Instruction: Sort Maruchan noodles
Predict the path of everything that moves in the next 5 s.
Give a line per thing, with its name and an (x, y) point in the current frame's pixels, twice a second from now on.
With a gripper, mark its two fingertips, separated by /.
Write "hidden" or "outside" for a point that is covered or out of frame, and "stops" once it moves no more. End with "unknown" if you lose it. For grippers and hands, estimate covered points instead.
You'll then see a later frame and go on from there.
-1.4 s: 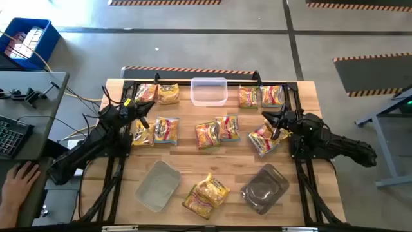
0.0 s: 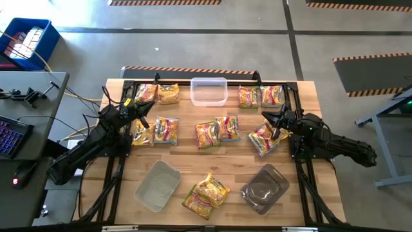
blue-edged noodle packet: (227, 128) (227, 128) (227, 128) (227, 128) (227, 128) (227, 128) (227, 128) (226, 128) (219, 127) (210, 124) (218, 95)
green-edged noodle packet: (207, 135) (207, 135) (207, 135) (207, 135) (207, 135) (207, 135) (207, 135) (206, 136) (202, 138) (198, 140) (198, 140)
robot's left gripper: (155, 102)/(155, 102) (155, 102)/(155, 102) (155, 102)/(155, 102) (155, 102)/(155, 102) (155, 101)/(155, 102) (155, 101)/(155, 101) (155, 103)/(155, 103) (156, 104)/(156, 104) (155, 103)/(155, 103) (151, 99)/(151, 99) (148, 97)/(148, 97)
robot's right gripper: (262, 113)/(262, 113) (262, 113)/(262, 113) (264, 109)/(264, 109) (265, 106)/(265, 106) (268, 103)/(268, 102) (248, 116)/(249, 113) (234, 126)/(241, 125) (227, 128)/(232, 127) (221, 128)/(223, 128) (212, 122)/(212, 122) (218, 85)/(219, 85)

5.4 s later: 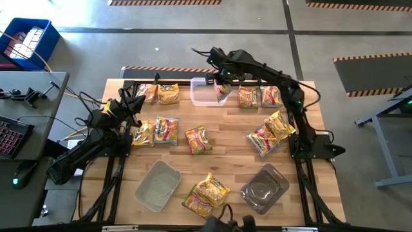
robot's left gripper: (146, 96)/(146, 96) (147, 97)/(147, 97) (147, 97)/(147, 97) (147, 97)/(147, 97) (147, 97)/(147, 97) (147, 97)/(147, 97) (149, 100)/(149, 100) (151, 101)/(151, 101) (156, 104)/(156, 105) (156, 106)/(156, 107) (157, 108)/(157, 108)
robot's right gripper: (221, 83)/(222, 83) (223, 81)/(224, 81) (221, 84)/(222, 84) (219, 86)/(223, 86) (219, 84)/(224, 82) (225, 79)/(225, 78) (209, 99)/(209, 99) (221, 122)/(221, 122) (255, 119)/(256, 118) (275, 122)/(276, 121) (277, 123)/(277, 122)

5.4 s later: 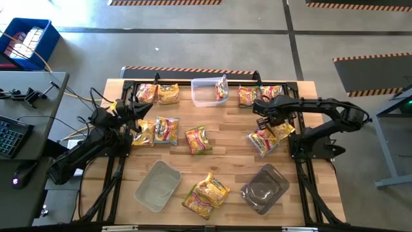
yellow noodle packet: (279, 126) (266, 125) (253, 124) (253, 124) (252, 125) (251, 128) (250, 129) (250, 129) (250, 130) (249, 131) (247, 134)
blue-edged noodle packet: (263, 140) (259, 143) (256, 146) (256, 146) (256, 147) (256, 149) (257, 150) (257, 151) stops
robot's right gripper: (276, 124)/(276, 124) (271, 122)/(271, 122) (247, 124)/(247, 124) (247, 119)/(251, 114) (248, 121)/(252, 116) (247, 123)/(249, 121) (248, 120)/(248, 120) (254, 120)/(256, 117) (254, 121)/(258, 116) (252, 127)/(255, 124) (249, 131)/(250, 129)

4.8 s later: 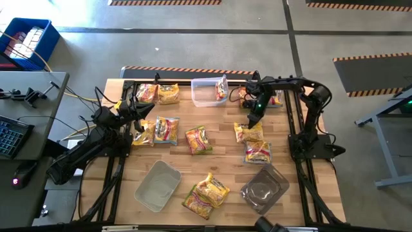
yellow noodle packet: (248, 132) (246, 136) (246, 131) (248, 147) (249, 165) (250, 182) (249, 188) (248, 189) (248, 190) (248, 195) (246, 196)
dark translucent plastic container: (265, 189) (265, 189) (265, 189) (265, 189) (265, 189) (265, 189) (263, 188) (261, 188) (260, 188) (252, 192) (250, 192)
robot's right gripper: (249, 129)/(252, 127) (249, 131)/(249, 131) (249, 127)/(249, 127) (255, 143)/(255, 143) (260, 174)/(260, 174) (260, 195)/(260, 195) (257, 193)/(257, 193) (253, 196)/(254, 195) (262, 195)/(266, 192) (253, 197)/(253, 197) (254, 192)/(254, 192)

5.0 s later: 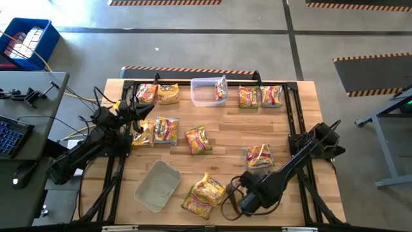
robot's right gripper: (254, 192)/(254, 192) (253, 196)/(259, 191) (252, 194)/(254, 193) (252, 190)/(252, 190) (249, 194)/(257, 188) (247, 193)/(256, 187) (245, 195)/(250, 190) (249, 193)/(249, 193) (253, 192)/(254, 191) (245, 199)/(253, 194) (245, 197)/(252, 192)

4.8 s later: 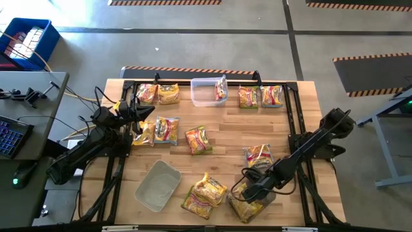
dark translucent plastic container: (251, 198) (248, 200) (246, 201) stops
robot's right gripper: (246, 198)/(253, 192) (248, 196)/(248, 195) (245, 187)/(245, 187) (245, 190)/(247, 188) (239, 200)/(248, 191) (239, 201)/(245, 193) (242, 195)/(243, 195) (242, 185)/(242, 184) (244, 190)/(248, 185) (246, 192)/(252, 182) (243, 194)/(246, 187)

